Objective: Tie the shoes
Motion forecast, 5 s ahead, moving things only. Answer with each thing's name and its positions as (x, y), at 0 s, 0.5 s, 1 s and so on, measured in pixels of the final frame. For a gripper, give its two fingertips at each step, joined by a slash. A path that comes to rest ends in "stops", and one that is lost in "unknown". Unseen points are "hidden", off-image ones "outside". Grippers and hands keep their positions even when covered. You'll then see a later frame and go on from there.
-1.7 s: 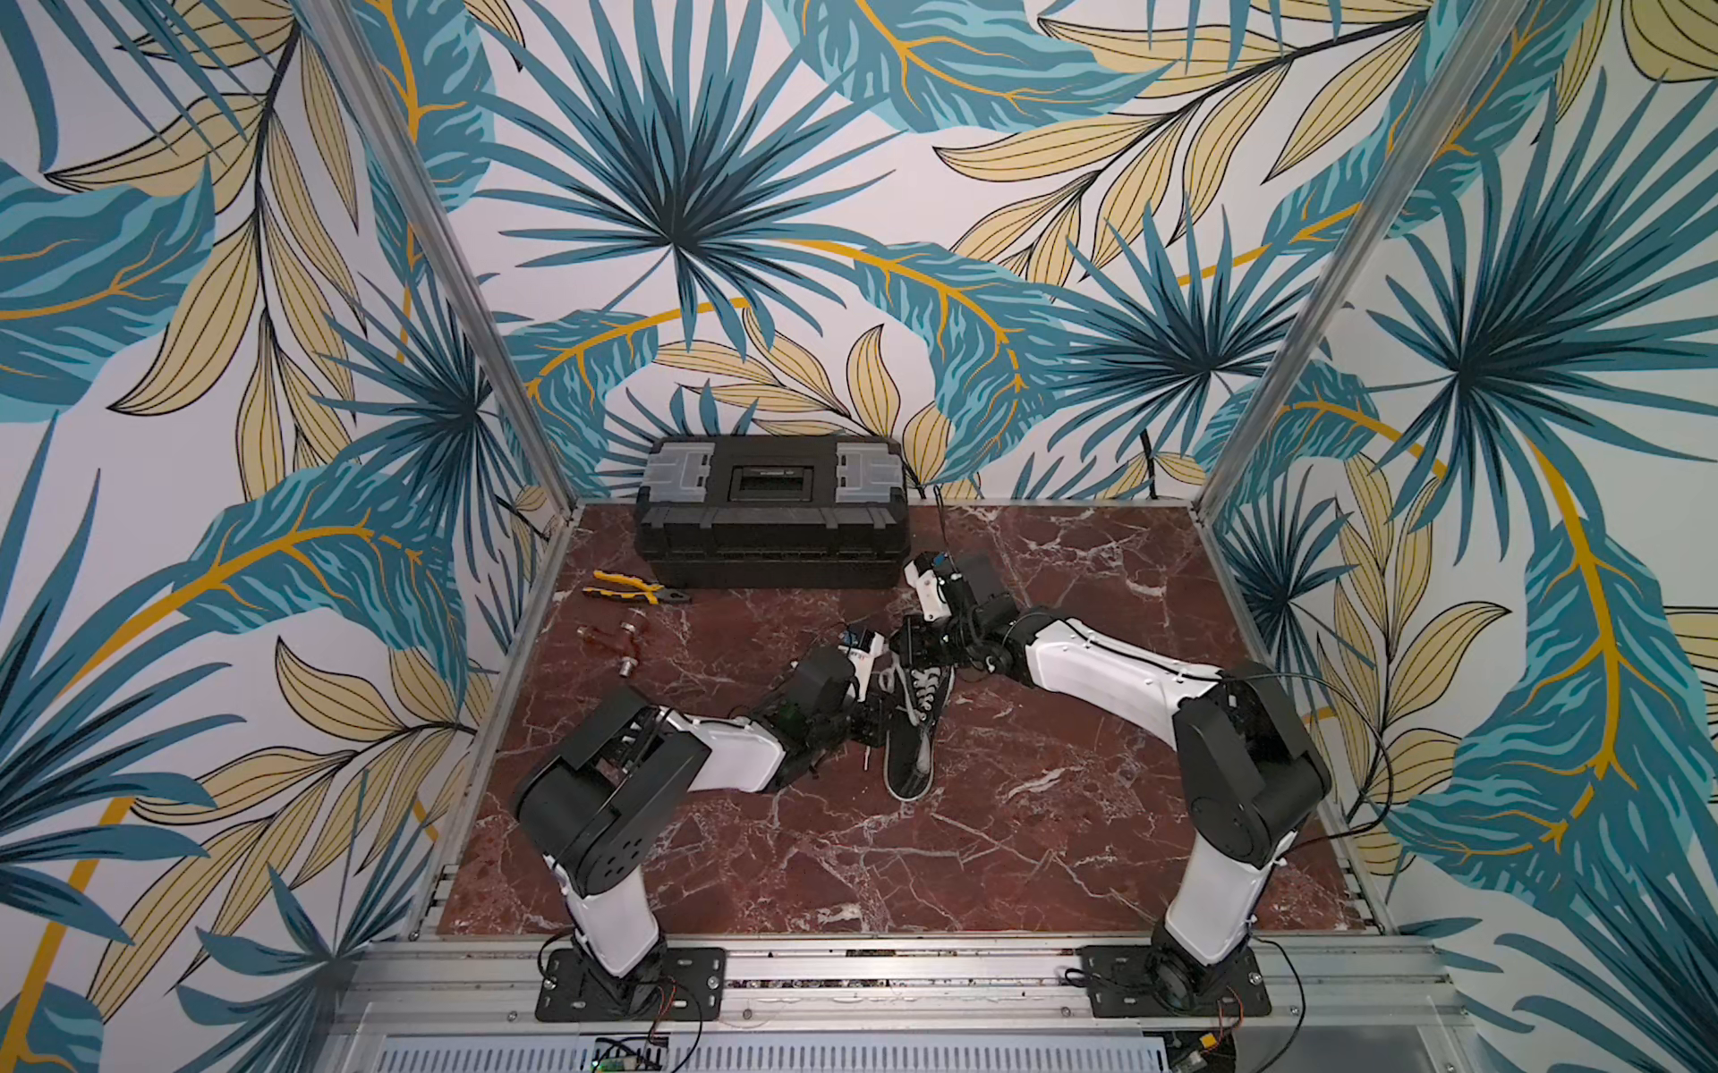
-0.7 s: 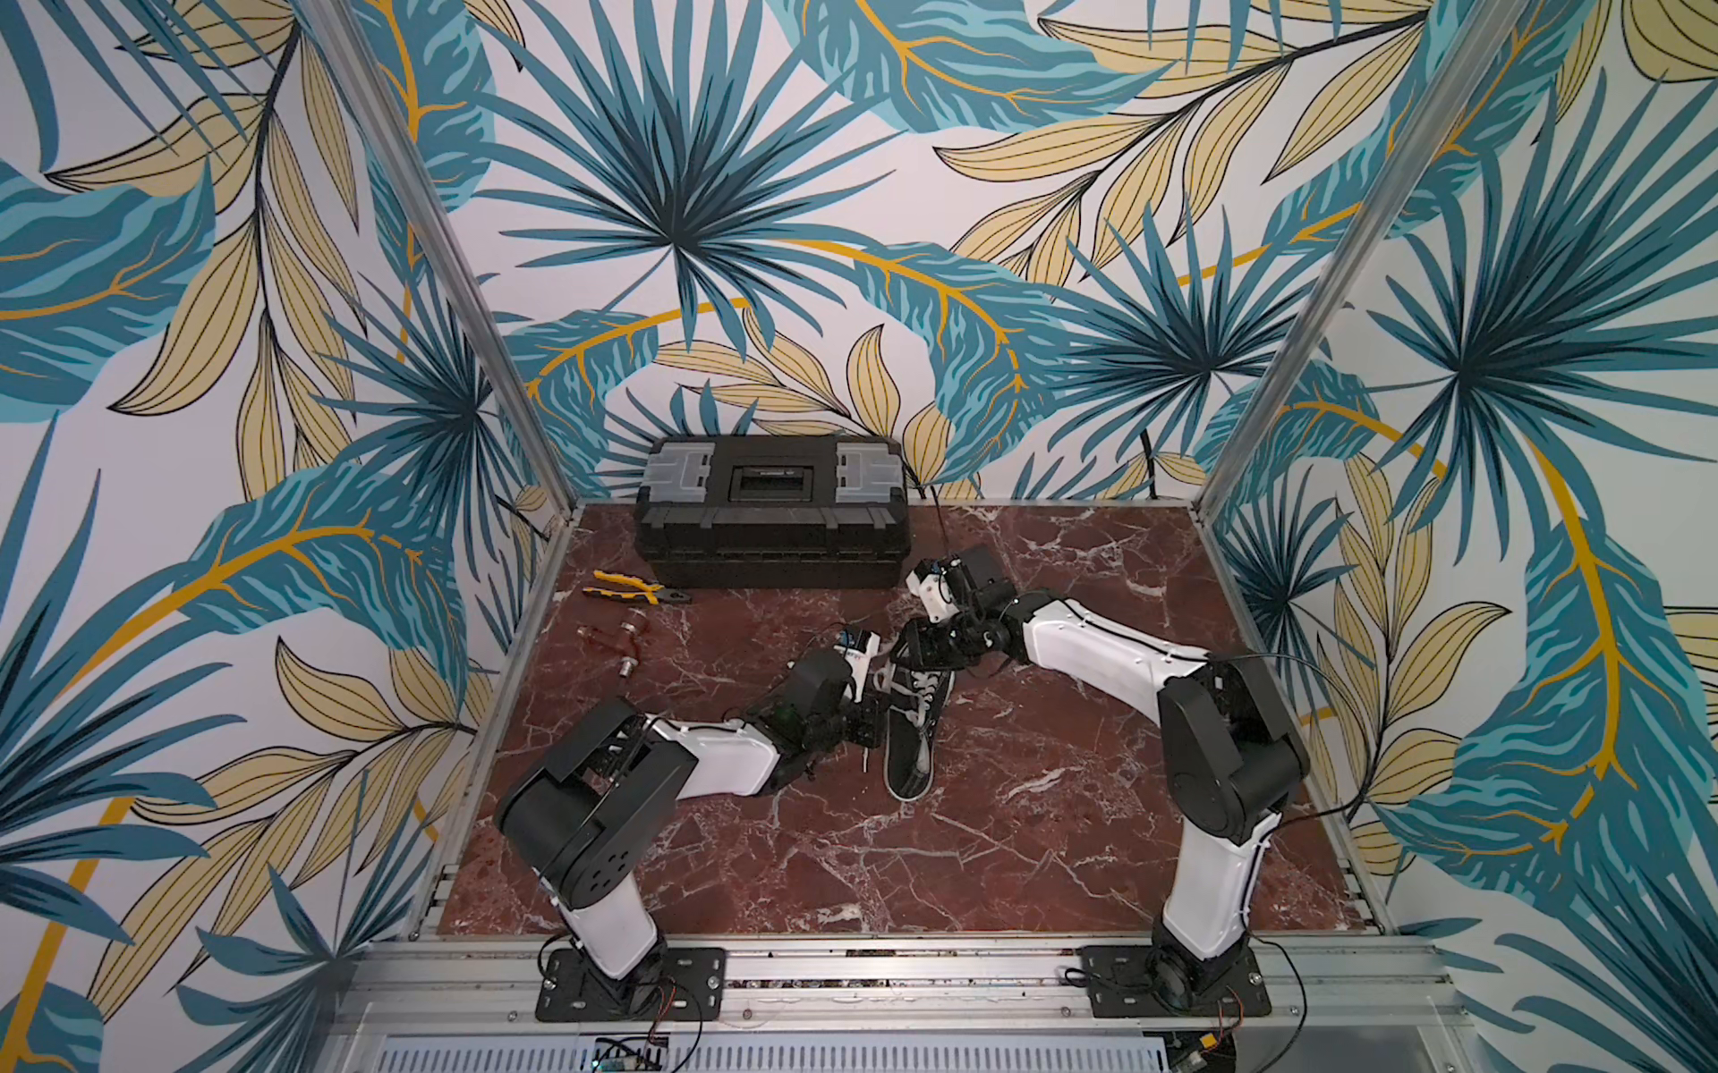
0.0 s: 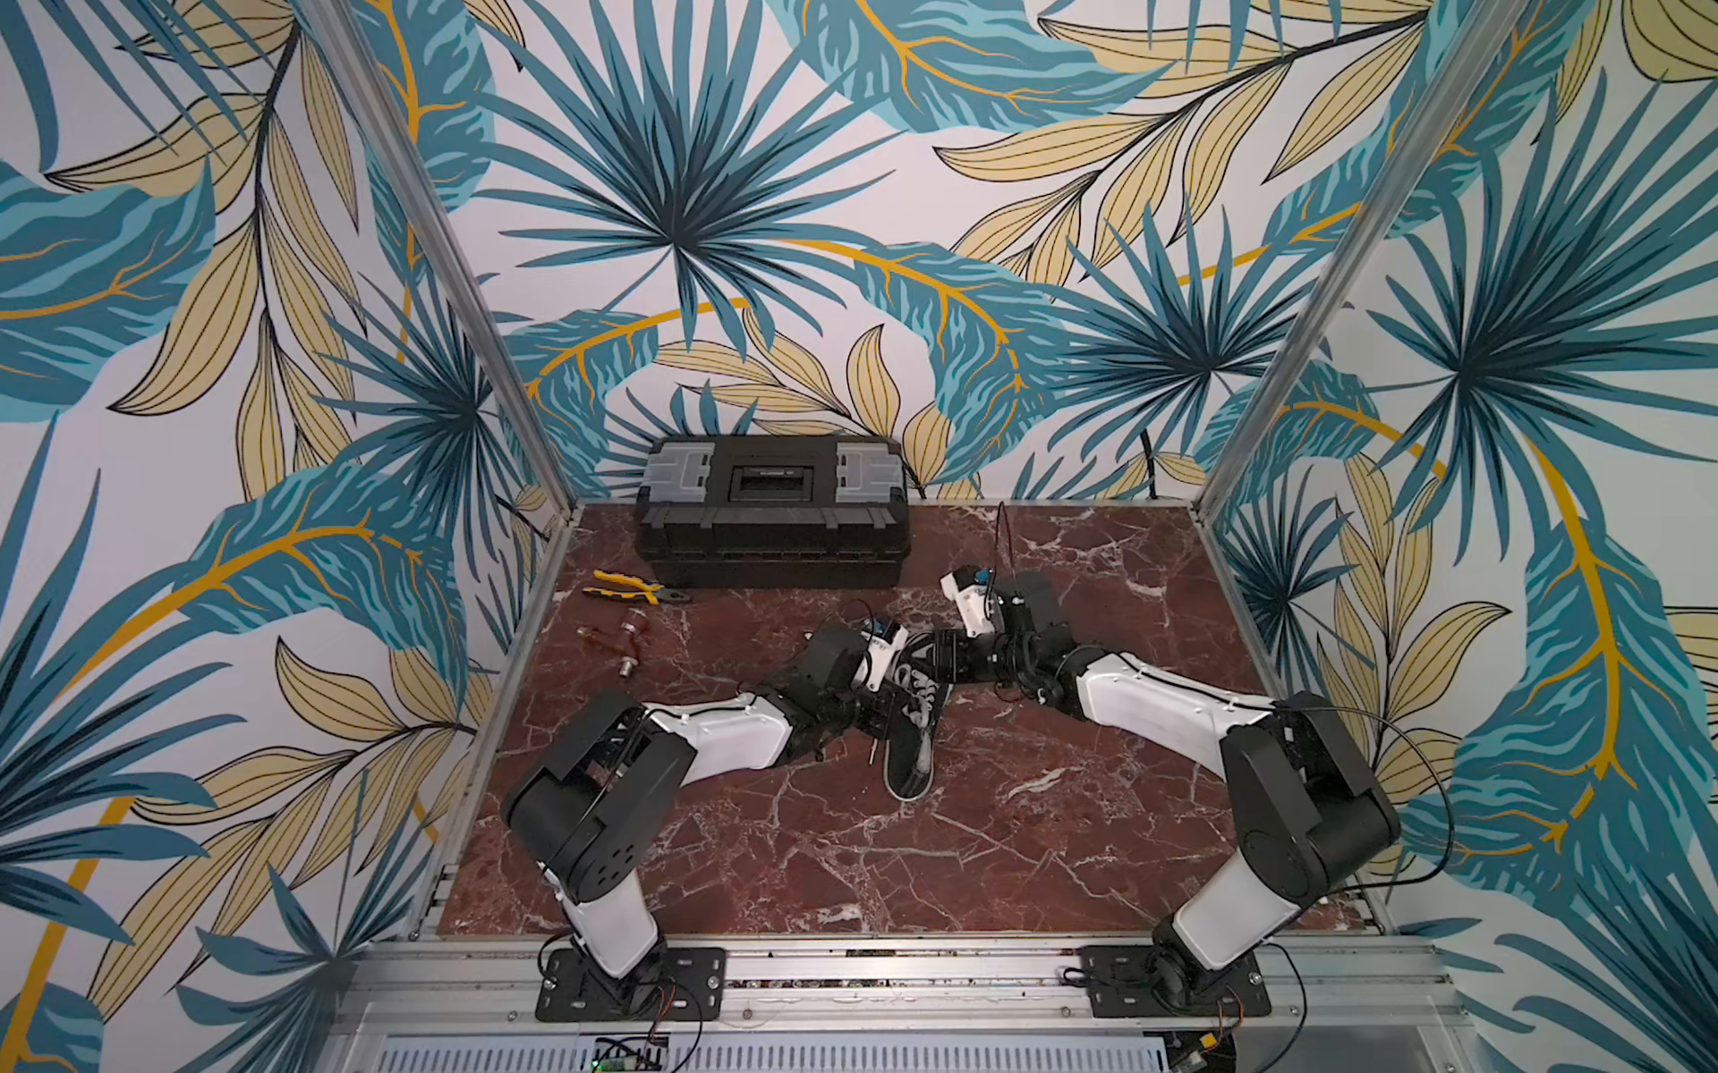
left gripper: (913, 719)/(907, 730) (913, 719)/(907, 730) (913, 719)/(907, 730) (913, 719)/(907, 730) (886, 689)/(883, 700) (901, 674)/(898, 685) (910, 679)/(905, 689) stops

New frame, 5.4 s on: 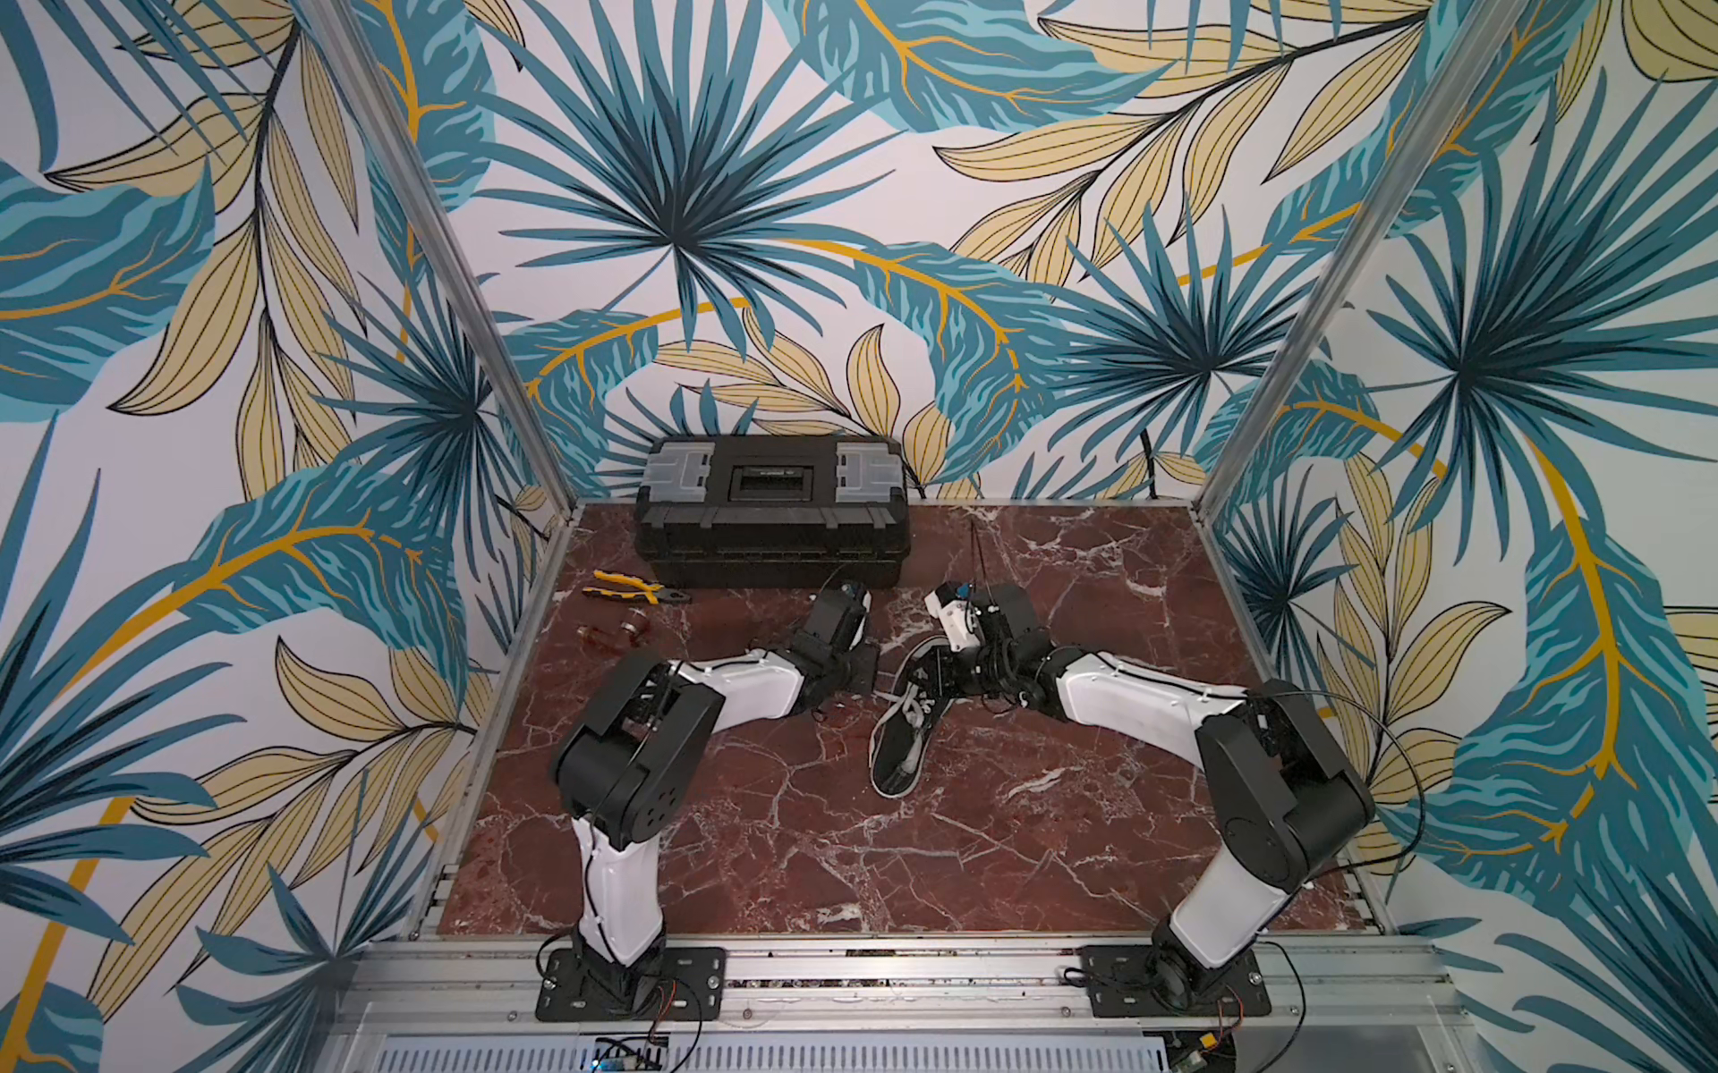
left gripper: (897, 668)/(894, 679) (897, 668)/(894, 679) (894, 687)/(891, 697) (898, 708)/(893, 717) (908, 727)/(899, 738) (923, 739)/(906, 758) (933, 737)/(905, 767) (938, 732)/(899, 763) (901, 721)/(876, 748) stops

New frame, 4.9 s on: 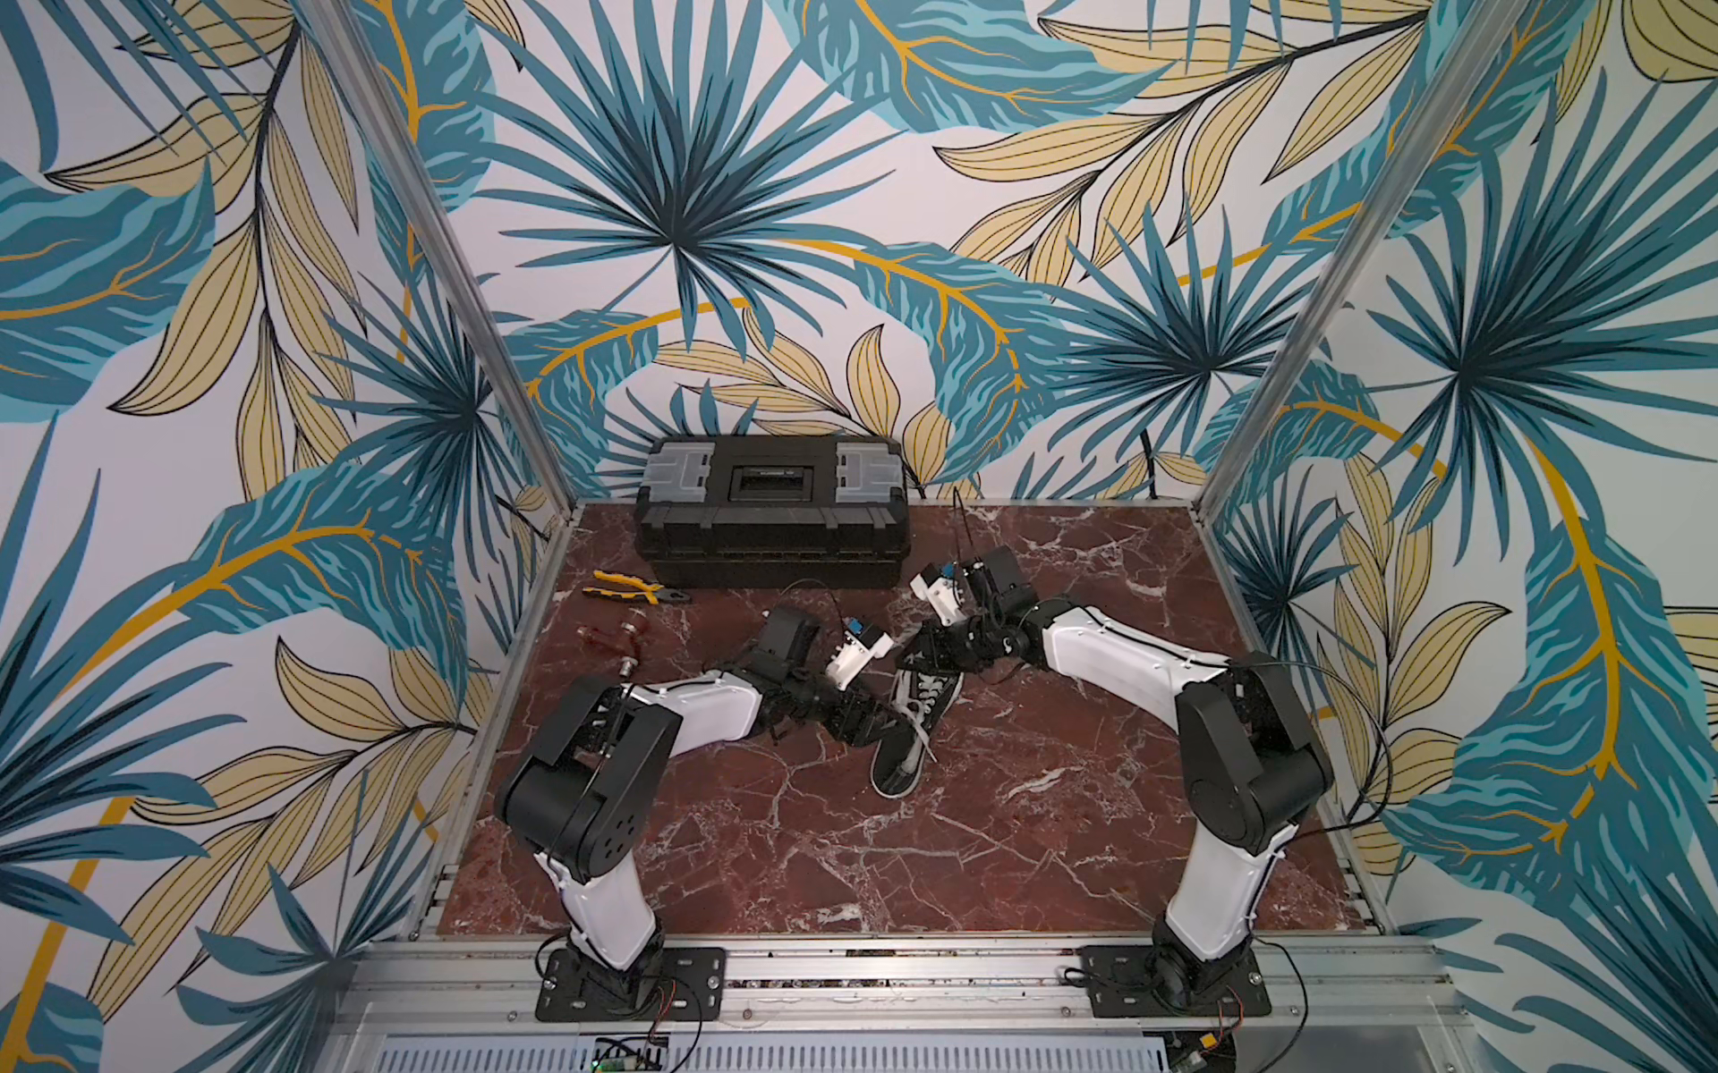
left gripper: (905, 719)/(878, 746) (905, 711)/(889, 730) (907, 711)/(895, 723) stops
right gripper: (899, 649)/(905, 660) (899, 649)/(905, 660) (897, 651)/(902, 662) (897, 652)/(902, 663) (897, 652)/(902, 663) (904, 658)/(909, 670) (913, 666)/(918, 679) (920, 672)/(925, 685) (924, 674)/(930, 687) stops

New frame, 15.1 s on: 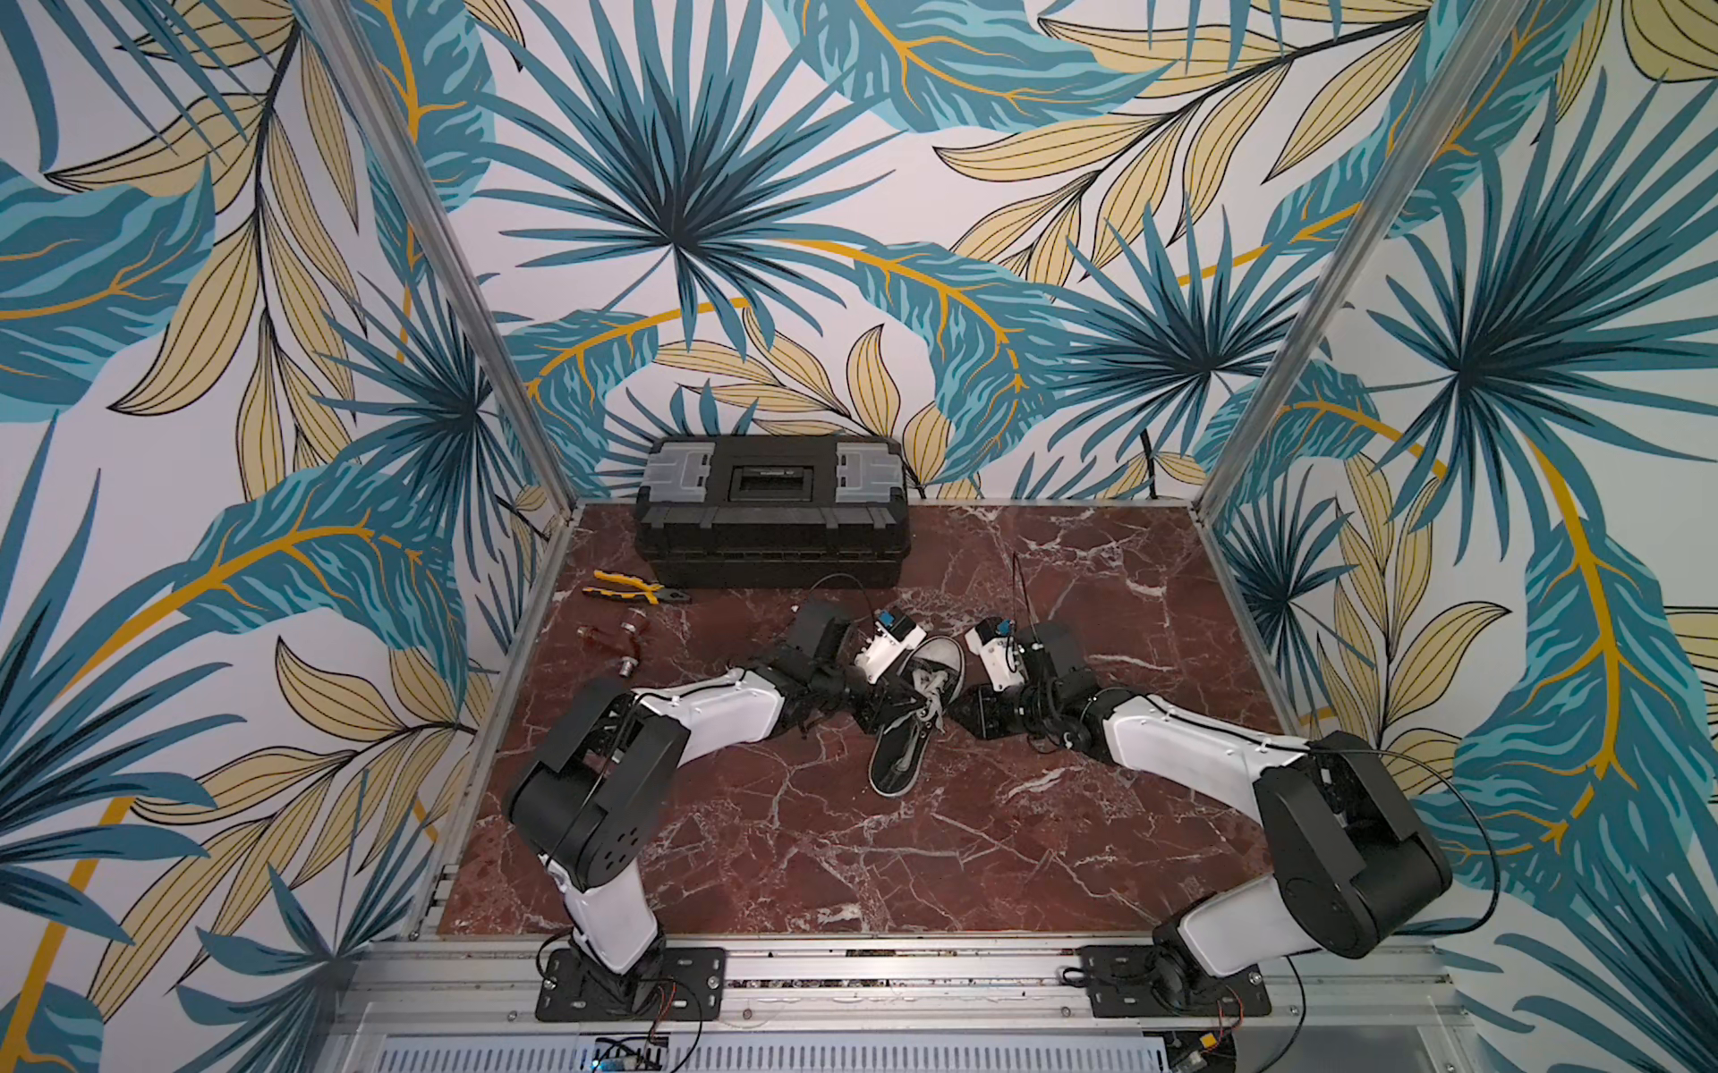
right gripper: (950, 708)/(958, 724) (937, 700)/(945, 718) (926, 698)/(936, 716) (923, 700)/(933, 716) (920, 700)/(931, 716) (917, 700)/(927, 716) (914, 700)/(923, 715) (911, 700)/(919, 714) (910, 700)/(918, 714) (926, 704)/(934, 717) (935, 707)/(943, 721)

